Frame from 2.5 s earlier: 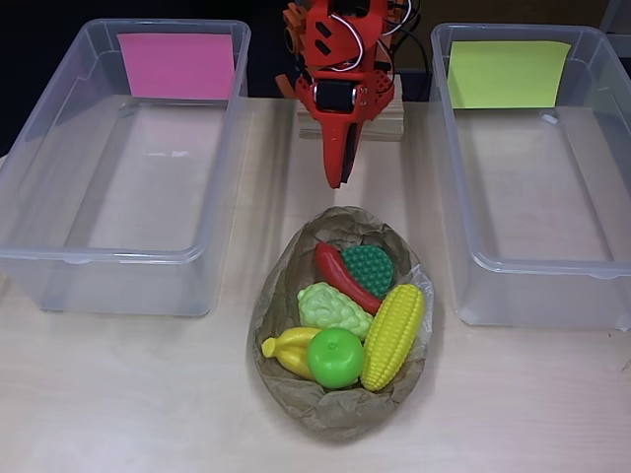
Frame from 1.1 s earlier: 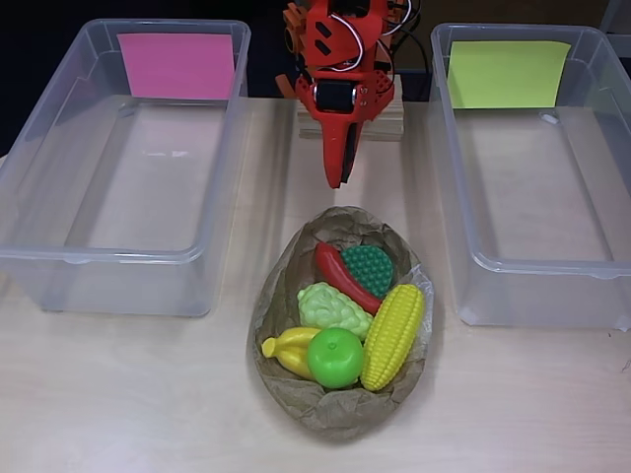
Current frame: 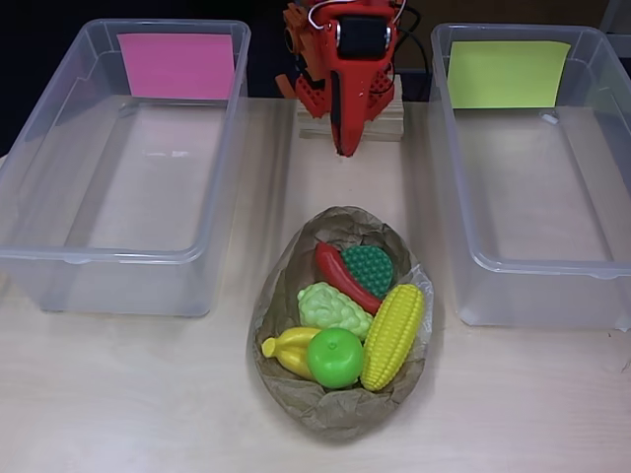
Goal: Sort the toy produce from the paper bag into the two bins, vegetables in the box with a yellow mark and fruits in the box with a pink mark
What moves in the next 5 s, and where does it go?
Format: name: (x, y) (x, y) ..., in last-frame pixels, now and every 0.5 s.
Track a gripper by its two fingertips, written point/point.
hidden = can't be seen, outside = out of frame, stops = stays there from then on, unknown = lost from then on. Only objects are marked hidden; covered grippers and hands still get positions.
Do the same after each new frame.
green toy apple: (335, 358) (335, 358) (335, 358) (335, 358) (335, 358) (334, 359) (343, 353) (307, 236) (214, 105) (170, 115) (161, 137)
gripper: (340, 154)/(340, 154) (339, 301)/(334, 311) (395, 294)/(330, 345) (369, 316)/(321, 363) (354, 324)/(318, 376) (349, 337)/(316, 387) (350, 337)/(328, 371) (319, 231)/(288, 258) (232, 110)/(185, 116) (175, 105)/(133, 104) (184, 139)/(148, 137)

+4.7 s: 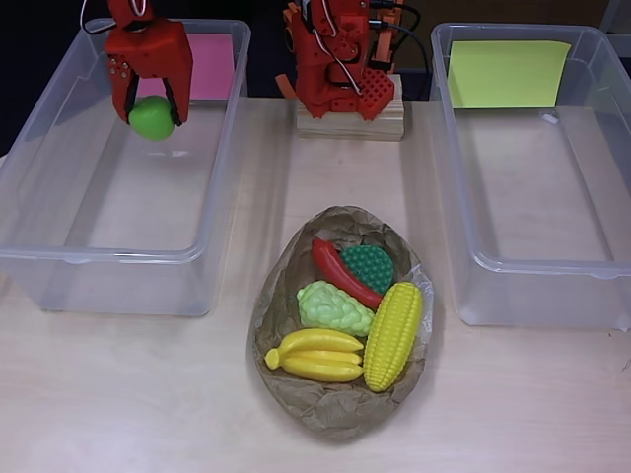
green toy apple: (153, 118) (167, 149) (161, 157) stops
yellow toy corn cob: (392, 336) (392, 336) (392, 336) (392, 336) (392, 336) (392, 336) (392, 336) (396, 336) (392, 334) (376, 271) (447, 206)
gripper: (176, 120)/(136, 120) (188, 153)/(152, 150) (187, 159)/(139, 157) (169, 123)/(118, 120) (174, 114)/(104, 110) (373, 280)/(325, 291) (420, 329)/(372, 313) (436, 359)/(390, 343) (417, 351)/(403, 346) (380, 301)/(368, 301) (541, 145)/(528, 146)

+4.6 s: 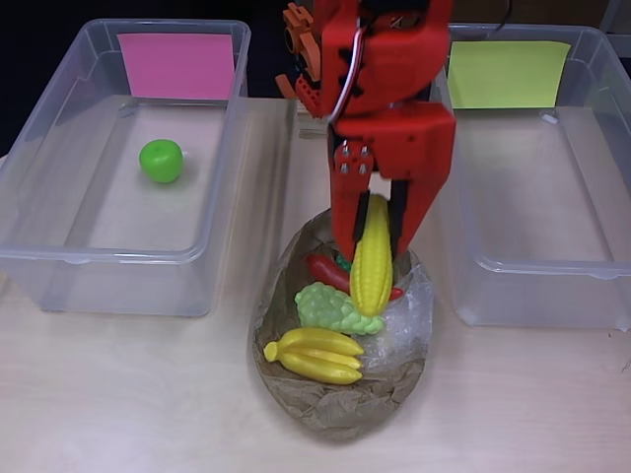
yellow toy corn cob: (373, 255) (465, 193) (558, 132) (550, 134) (528, 145) stops
yellow toy banana bunch: (315, 356) (315, 356) (315, 356) (315, 356) (315, 356) (315, 356) (315, 356) (315, 356) (330, 347) (337, 332) (352, 280)
light green toy grapes: (337, 309) (337, 309) (337, 309) (337, 309) (337, 309) (337, 309) (337, 309) (337, 309) (337, 302) (332, 291) (336, 316)
red toy chili pepper: (351, 283) (351, 283) (351, 283) (351, 283) (351, 283) (351, 283) (351, 283) (351, 283) (357, 268) (359, 251) (354, 277)
gripper: (388, 266)/(376, 266) (577, 135)/(565, 136) (607, 123)/(587, 123) (571, 121)/(534, 125) (606, 96)/(556, 112) (509, 179)/(458, 193) (367, 293)/(306, 292) (327, 350)/(280, 344) (317, 349)/(293, 346) (310, 342)/(307, 342) (313, 316)/(310, 316)

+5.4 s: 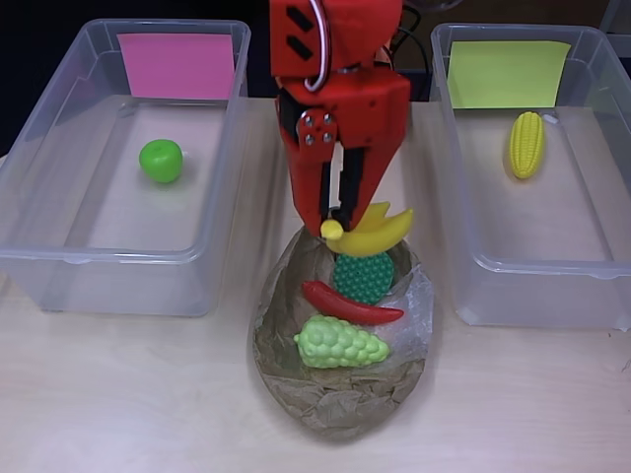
yellow toy banana bunch: (367, 232) (228, 91) (178, 82) (152, 105) (146, 132) stops
light green toy grapes: (340, 343) (341, 327) (341, 327) (341, 327) (341, 327) (341, 327) (341, 327) (342, 331) (346, 344) (348, 353) (348, 353)
gripper: (340, 237)/(337, 238) (202, 79)/(199, 78) (124, 48)/(123, 47) (158, 78)/(153, 74) (158, 73)/(151, 68) (204, 119)/(190, 117) (326, 247)/(307, 256) (362, 294)/(305, 334) (354, 312)/(305, 349) (347, 299)/(307, 330) (368, 314)/(304, 354)

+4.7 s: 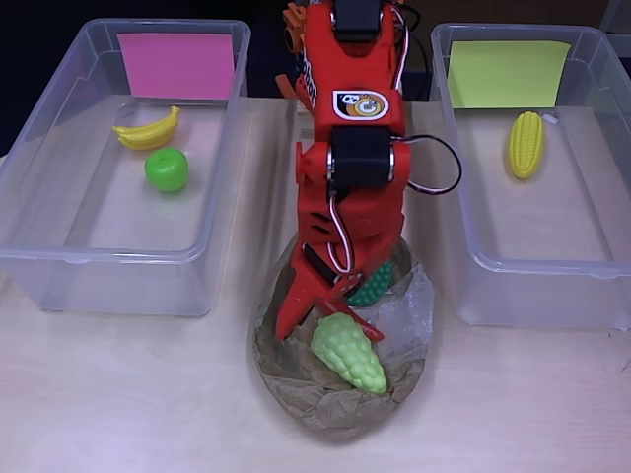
light green toy grapes: (348, 353) (348, 353) (348, 350) (336, 315) (286, 168) (174, 64) (165, 79) (175, 103) (189, 116) (200, 119) (201, 119)
gripper: (349, 293)/(292, 334) (382, 327)/(316, 363) (368, 338)/(321, 361) (349, 312)/(314, 328) (319, 181)/(280, 190) (204, 82)/(173, 73) (194, 86)/(175, 77) (201, 105)/(177, 98) (201, 102)/(161, 92) (172, 114)/(94, 106) (330, 219)/(268, 246)

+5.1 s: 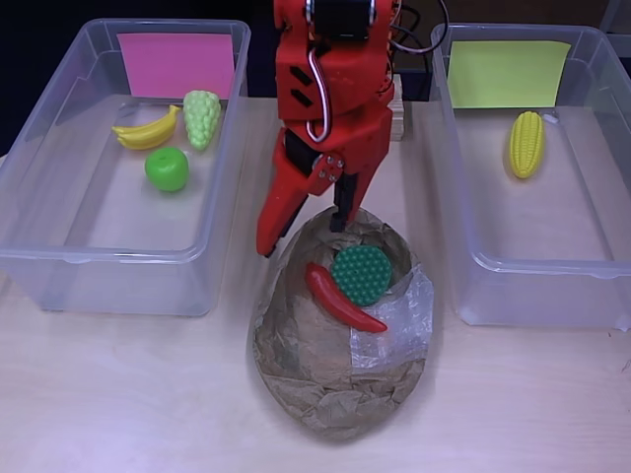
red toy chili pepper: (341, 303) (341, 303) (341, 306) (342, 310) (350, 286) (438, 181) (516, 102) (502, 129) (499, 163) (501, 169) (501, 169)
dark green toy broccoli: (361, 276) (361, 276) (363, 271) (366, 265) stops
gripper: (339, 231)/(278, 258) (370, 273)/(317, 301) (363, 299)/(312, 324) (355, 311)/(319, 327) (348, 288)/(341, 292) (430, 186)/(423, 188) (532, 101)/(526, 101) (509, 135)/(501, 134) (511, 151)/(463, 153) (600, 150)/(567, 166) (407, 211)/(354, 229)

